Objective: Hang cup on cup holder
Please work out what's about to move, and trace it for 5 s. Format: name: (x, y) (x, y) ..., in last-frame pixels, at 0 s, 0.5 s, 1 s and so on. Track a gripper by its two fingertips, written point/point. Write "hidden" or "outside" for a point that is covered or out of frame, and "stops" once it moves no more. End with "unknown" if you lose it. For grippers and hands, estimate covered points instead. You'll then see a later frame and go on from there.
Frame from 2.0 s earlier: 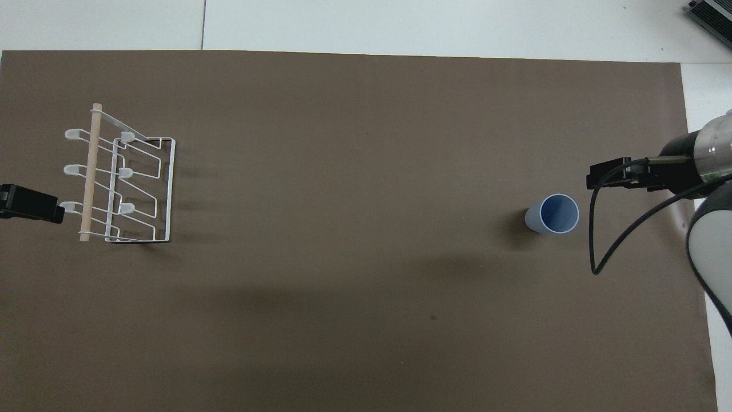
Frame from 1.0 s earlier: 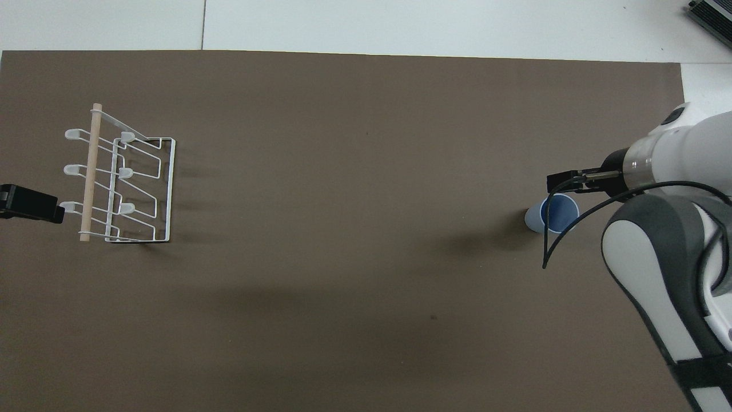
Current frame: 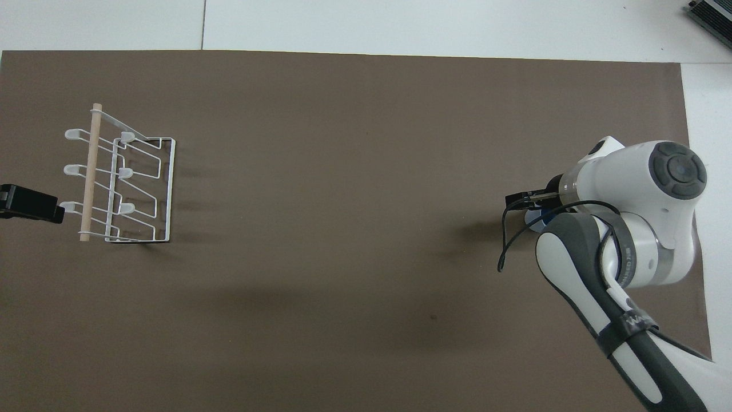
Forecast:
blue cup: (552, 214) hidden (552, 214) (546, 208) (541, 201) (572, 171) (580, 171) (534, 183) (442, 204) (359, 216) (329, 219)
left gripper: (63, 215)/(56, 208) (63, 215)/(56, 208) (63, 215)/(56, 208) (63, 215)/(56, 208) (63, 215)/(56, 208) (63, 215)/(56, 208) (60, 215)/(53, 208) (61, 217)/(54, 210) (83, 222)/(65, 227) (124, 193)/(126, 243) (175, 192)/(176, 262)
right gripper: (507, 204)/(508, 199) (500, 210)/(500, 207) (511, 210)/(510, 205) (516, 207)/(516, 203) (516, 199)/(515, 195) (550, 172)/(549, 166) (557, 172)/(555, 167) (504, 188)/(503, 182) (412, 218)/(410, 213) (331, 240)/(329, 237) (303, 244)/(303, 240)

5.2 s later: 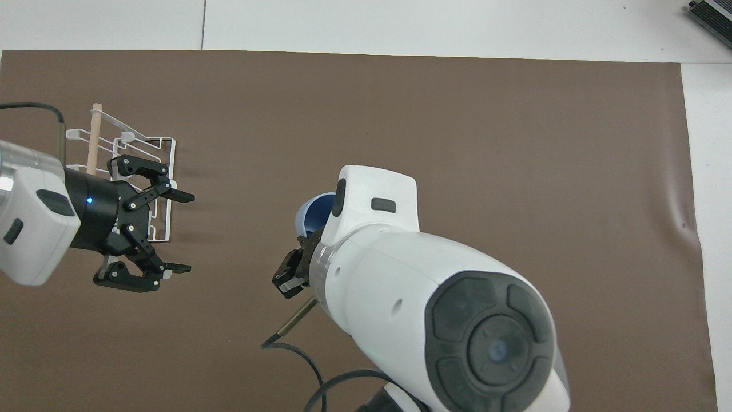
blue cup: (326, 219) (329, 220) (287, 222) (280, 223) (277, 223) stops
left gripper: (193, 198)/(190, 269) (237, 222)/(238, 290) (264, 228)/(262, 298) (272, 229)/(268, 298) (263, 216)/(261, 284) (260, 196)/(259, 263) (261, 187)/(261, 254) (268, 185)/(266, 253) (276, 188)/(271, 254) (281, 196)/(275, 250) (282, 201)/(275, 249)
right gripper: (301, 243)/(301, 239) (305, 244)/(305, 241) (262, 247)/(262, 244) (254, 248)/(254, 244) stops

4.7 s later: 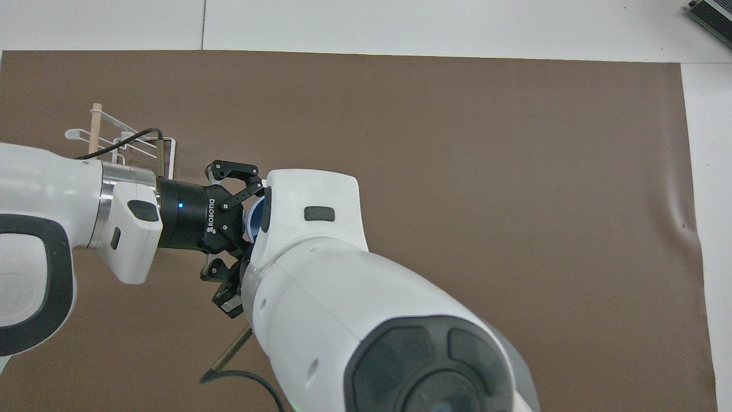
blue cup: (274, 222) (272, 222) (268, 219) (265, 218) (247, 217) (201, 221) (159, 215) (114, 202) hidden hidden hidden
left gripper: (282, 200)/(277, 248) (281, 201)/(274, 249) (277, 198)/(271, 247) (274, 196)/(268, 246) (253, 195)/(244, 247) (201, 198)/(195, 245) (156, 192)/(152, 239) (107, 179)/(103, 225) (92, 149)/(87, 196) (78, 123)/(75, 170) (71, 112)/(70, 158)
right gripper: (250, 248)/(250, 245) (248, 248)/(248, 245) (244, 246)/(243, 241) (242, 244)/(238, 241) (239, 242)/(235, 240) (269, 227)/(262, 231) (386, 209)/(383, 207) (486, 203)/(482, 196) (523, 215)/(519, 208) (549, 224)/(545, 217) (556, 223)/(554, 217)

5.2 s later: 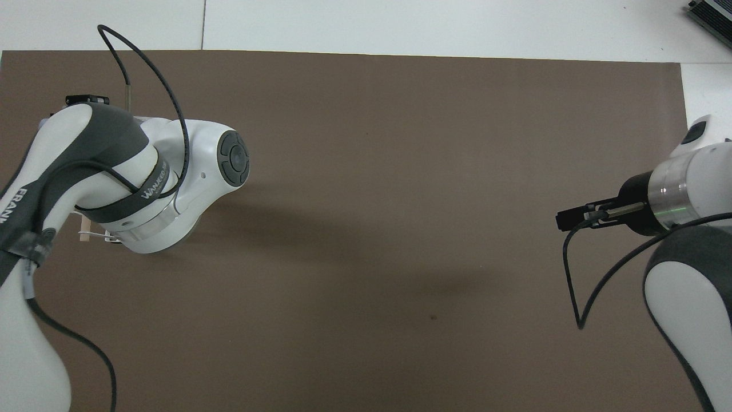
blue cup: hidden (74, 123) (81, 126) (89, 132) (111, 138) hidden hidden hidden (151, 147) stops
left gripper: (71, 110)/(71, 154) (58, 98)/(60, 146) (65, 101)/(68, 148) (69, 106)/(71, 152) (72, 110)/(73, 158) (68, 110)/(69, 163) (63, 123)/(66, 176) (82, 175)/(82, 203) (103, 222)/(96, 222) (93, 220)/(87, 221) (88, 208)/(82, 205)
right gripper: (558, 223)/(557, 217) (576, 221)/(575, 214) (598, 218)/(600, 211) (590, 222)/(592, 214) (595, 219)/(597, 210) stops

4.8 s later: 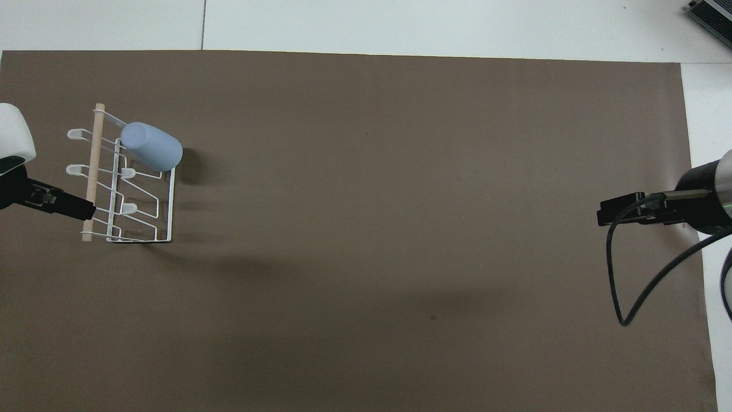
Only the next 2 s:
left gripper: (93, 213)/(87, 212) (82, 200)/(76, 194) (72, 199)/(66, 191) (79, 203)/(73, 196) (84, 206)/(79, 199)

